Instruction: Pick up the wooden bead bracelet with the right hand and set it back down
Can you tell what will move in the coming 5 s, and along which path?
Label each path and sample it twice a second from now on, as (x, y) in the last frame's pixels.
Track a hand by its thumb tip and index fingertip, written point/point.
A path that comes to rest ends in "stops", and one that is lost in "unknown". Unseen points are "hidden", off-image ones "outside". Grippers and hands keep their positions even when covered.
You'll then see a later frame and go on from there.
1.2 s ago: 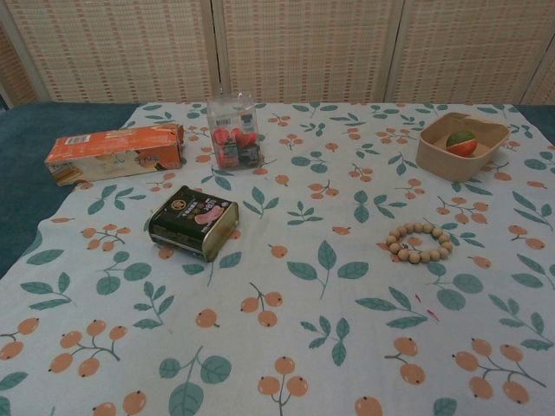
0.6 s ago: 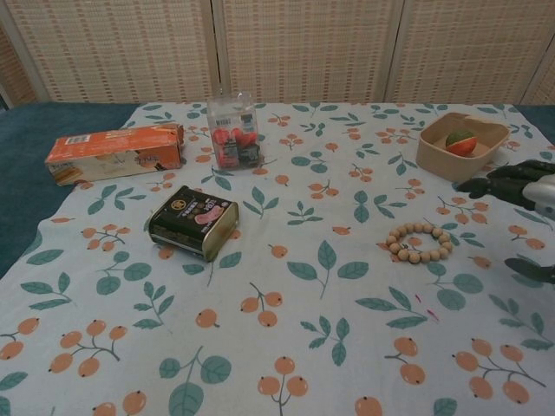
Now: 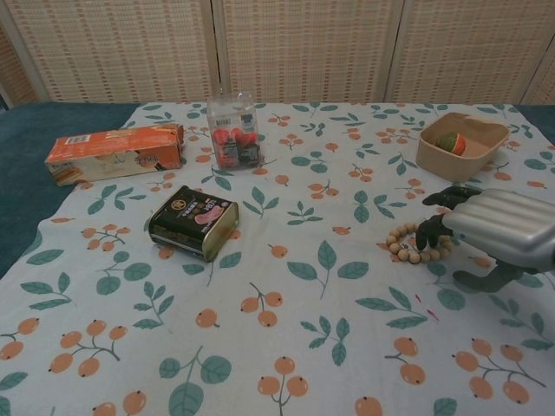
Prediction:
wooden bead bracelet: (419, 243) (420, 244) (421, 246) (406, 208) (399, 183) (404, 214) (401, 229) (411, 233) (427, 230) (427, 229) (421, 233)
five-fingered robot hand: (454, 276)/(421, 248) (429, 268)/(421, 253) (423, 265)/(414, 252) (403, 207)/(401, 195) (403, 161)/(399, 158) (418, 169)/(388, 197) (422, 172)/(383, 218) (432, 189)/(408, 225) (445, 197)/(432, 225) (443, 205)/(429, 225) (440, 202)/(415, 227)

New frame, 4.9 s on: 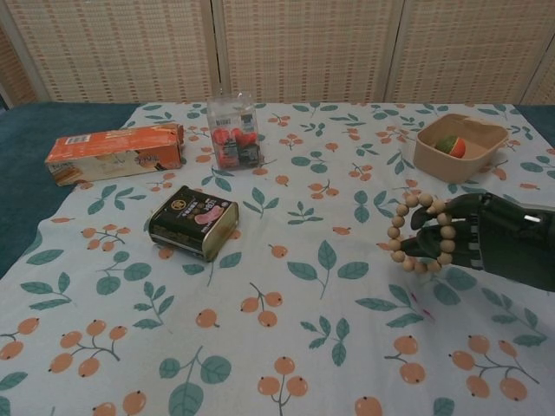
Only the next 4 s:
wooden bead bracelet: (421, 233) (420, 234) (424, 234) (427, 237) (427, 244) (427, 232) (419, 216) (405, 234) (407, 246)
five-fingered robot hand: (439, 208)/(414, 226) (446, 177)/(422, 231) (445, 201)/(436, 231) (442, 211)/(438, 236) (441, 224)/(433, 240) (439, 230)/(421, 236) (430, 229)/(405, 224) (419, 237)/(391, 215) (441, 248)/(416, 176)

